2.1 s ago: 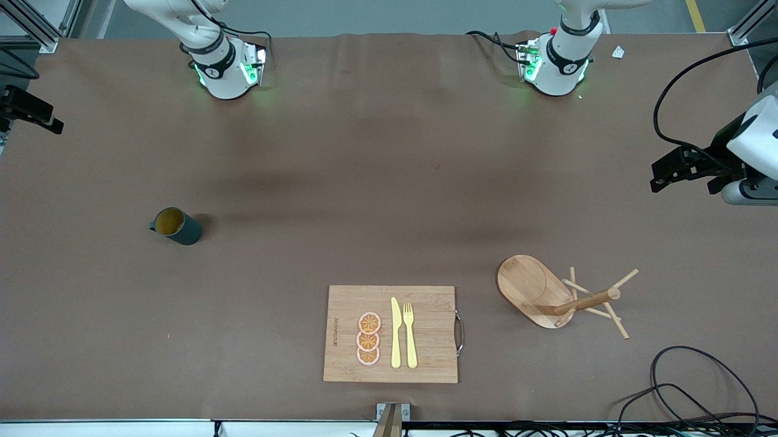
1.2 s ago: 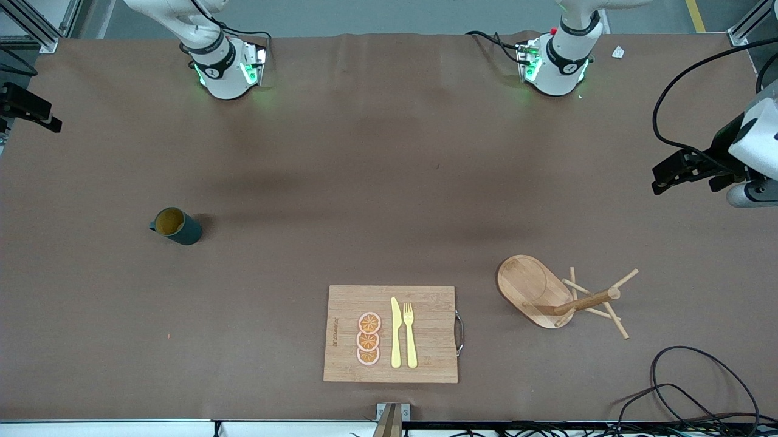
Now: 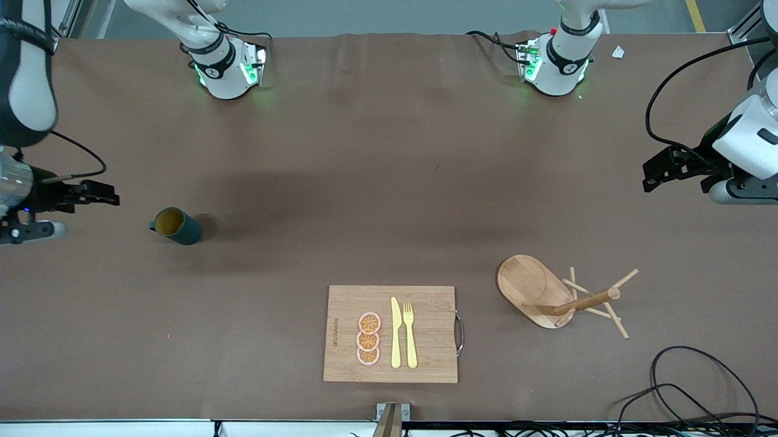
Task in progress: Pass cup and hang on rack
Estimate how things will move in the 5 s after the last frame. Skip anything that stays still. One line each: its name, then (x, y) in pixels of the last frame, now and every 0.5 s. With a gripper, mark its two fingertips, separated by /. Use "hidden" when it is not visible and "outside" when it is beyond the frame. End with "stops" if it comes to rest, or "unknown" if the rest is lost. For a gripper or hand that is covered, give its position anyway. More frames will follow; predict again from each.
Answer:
dark teal mug: (176, 226) (176, 226) (178, 225) (185, 223) (210, 218) (267, 207) (324, 195) (381, 184) (402, 184) stops
robot's right gripper: (76, 209)/(117, 201) (123, 231)/(154, 214) (149, 236)/(170, 222) (168, 231)/(169, 230) (194, 227)/(195, 226) (270, 209)/(271, 209) (331, 192)/(332, 192) (368, 183)/(369, 182) (390, 185)/(391, 184) (381, 183)/(399, 181) (358, 182)/(393, 177)

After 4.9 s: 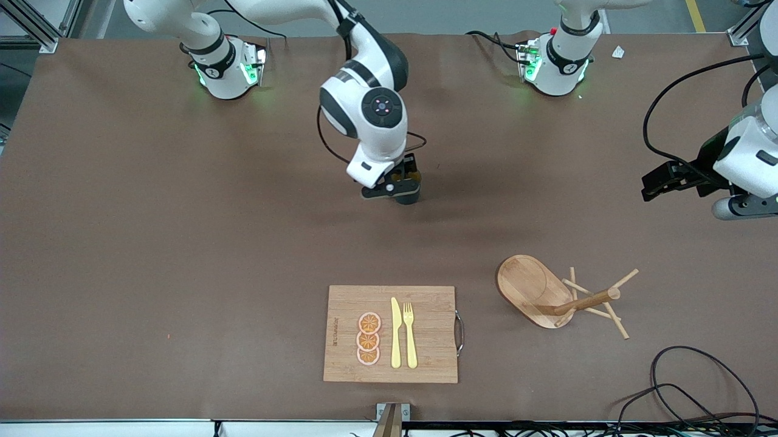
dark teal mug: (405, 185) (405, 185) (405, 185) (405, 185) (405, 185) (405, 185) (405, 185) (405, 185) (400, 192) (397, 216) (421, 243)
robot's left gripper: (646, 197)/(696, 193) (607, 197)/(650, 179) (490, 180)/(525, 152) (408, 179)/(433, 151) (389, 185)/(408, 159) (374, 186)/(392, 163) (383, 195)/(398, 173) (383, 194)/(396, 176) (383, 191)/(387, 186) (373, 214)/(377, 208) (389, 233)/(393, 226)
robot's right gripper: (368, 180)/(402, 175) (281, 193)/(320, 192) (148, 203)/(192, 199) (58, 183)/(103, 180) (52, 179)/(99, 179) (38, 175)/(88, 176) (41, 165)/(90, 166) (40, 163)/(89, 164) (39, 151)/(89, 151) (37, 132)/(87, 133) (33, 124)/(83, 125)

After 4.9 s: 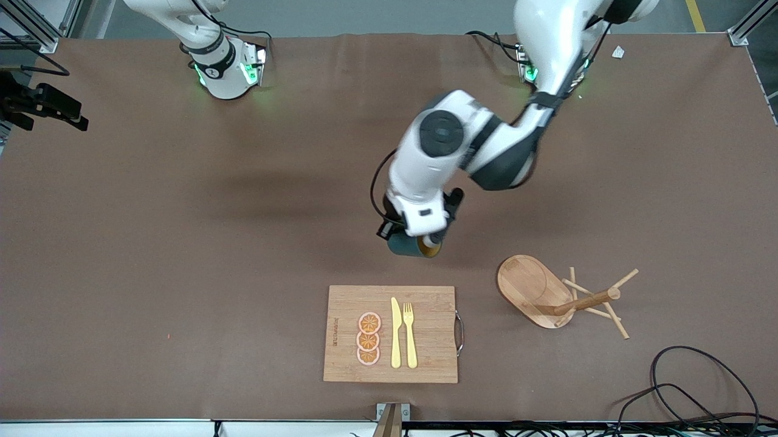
dark teal mug: (412, 240) (456, 253) (500, 265) (533, 269) (554, 270) (563, 275) (569, 281) (568, 286) stops
robot's left gripper: (385, 229)/(389, 222) (419, 249)/(422, 240) (491, 254)/(492, 246) (529, 251)/(530, 244) (553, 249)/(554, 243) (564, 256)/(564, 251) (569, 262)/(568, 256) (577, 270)/(572, 254) (603, 265)/(600, 243) (632, 219)/(660, 209) (649, 192)/(697, 190)

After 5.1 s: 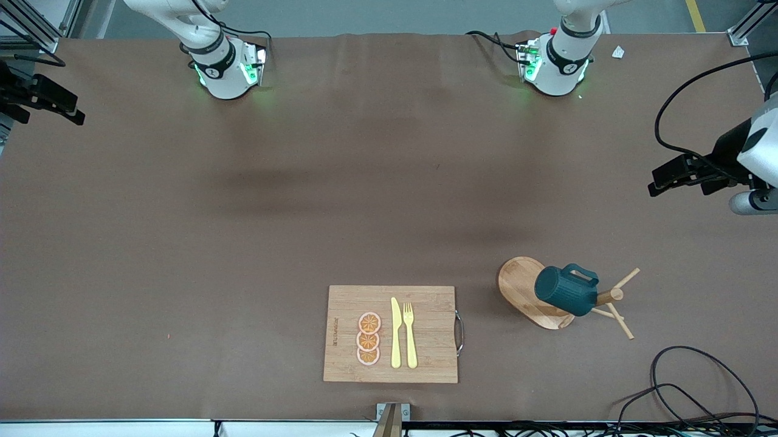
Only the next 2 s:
robot's left gripper: (653, 192)/(701, 190) (632, 182)/(682, 183) (653, 166)/(705, 164) (654, 163)/(706, 161) (649, 151)/(701, 149)

